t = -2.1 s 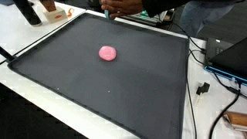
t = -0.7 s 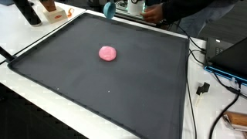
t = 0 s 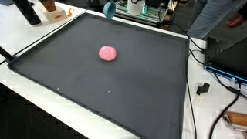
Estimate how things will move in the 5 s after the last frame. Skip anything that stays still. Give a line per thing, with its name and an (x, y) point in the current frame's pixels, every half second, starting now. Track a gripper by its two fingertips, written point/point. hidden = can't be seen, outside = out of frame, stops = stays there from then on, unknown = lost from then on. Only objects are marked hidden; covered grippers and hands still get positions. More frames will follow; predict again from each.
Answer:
teal measuring spoon: (110, 8) (110, 8) (110, 8) (110, 8) (105, 12) (104, 19) (99, 32) (100, 38) (100, 40) (99, 42) (97, 42)
gripper: outside outside outside outside outside (93, 7)/(100, 0) (88, 22)/(93, 16) (90, 31)/(94, 25) (90, 34)/(94, 28) (89, 37)/(93, 31) (86, 36)/(90, 29)

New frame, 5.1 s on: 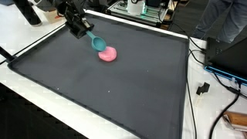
teal measuring spoon: (96, 41) (91, 40) (91, 39) (94, 38) (90, 36) (84, 35) (82, 34) (79, 33) (79, 32) (81, 32) (84, 33)
gripper: (86, 35)/(89, 29) (80, 32)/(84, 25) (78, 27)/(84, 24) (86, 24)/(94, 25) (84, 22)/(93, 27) (80, 21)/(88, 29) (83, 22)/(89, 31) (81, 23)/(85, 33) (81, 24)/(85, 34) (83, 25)/(87, 35) (86, 27)/(90, 36)

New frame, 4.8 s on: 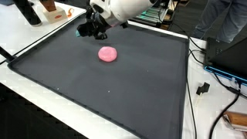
teal measuring spoon: (83, 32) (85, 36) (88, 39) (88, 41) (91, 38) (92, 31) (96, 24) (99, 18) (103, 16) (106, 17) (108, 25)
gripper: (85, 26)/(89, 35) (88, 29)/(93, 38) (90, 33)/(96, 42) (90, 36)/(97, 43) (87, 30)/(95, 36) (85, 19)/(94, 24) (84, 10)/(93, 12) (88, 3)/(97, 3) (89, 4)/(97, 3) (93, 7)/(102, 3) (94, 18)/(101, 11)

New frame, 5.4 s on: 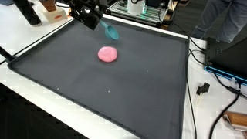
teal measuring spoon: (110, 30) (109, 37) (108, 43) (108, 43) (108, 44) (107, 47) (106, 48) (105, 49) stops
gripper: (96, 26)/(102, 19) (96, 33)/(101, 26) (96, 38)/(101, 32) (96, 39)/(101, 33) (96, 40)/(101, 33) (95, 43)/(101, 36) (93, 44)/(98, 38) (92, 46)/(96, 41) (92, 47)/(95, 42) stops

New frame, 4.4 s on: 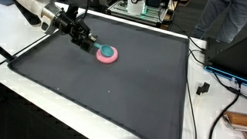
teal measuring spoon: (105, 50) (104, 50) (103, 49) (100, 46) (97, 43) (94, 39) (91, 37) (90, 34) (91, 32) (93, 32) (94, 32)
gripper: (92, 47)/(96, 42) (92, 48)/(95, 42) (92, 47)/(95, 42) (92, 46)/(95, 40) (86, 38)/(92, 31) (81, 30)/(90, 25) (80, 25)/(91, 23) (82, 20)/(94, 19) (85, 19)/(96, 20) (87, 19)/(98, 21) (88, 20)/(99, 21)

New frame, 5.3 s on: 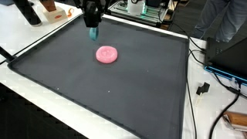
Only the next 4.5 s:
teal measuring spoon: (94, 32) (92, 33) (91, 38) (91, 42) (88, 40) (87, 40) (87, 41) (84, 40) (81, 40) (83, 39)
gripper: (88, 19)/(99, 21) (89, 19)/(100, 23) (93, 25)/(104, 32) (95, 32)/(104, 40) (93, 32)/(100, 41) (92, 34)/(99, 42) (92, 35)/(98, 44) (87, 34)/(94, 43) (84, 32)/(93, 41) (82, 27)/(92, 35)

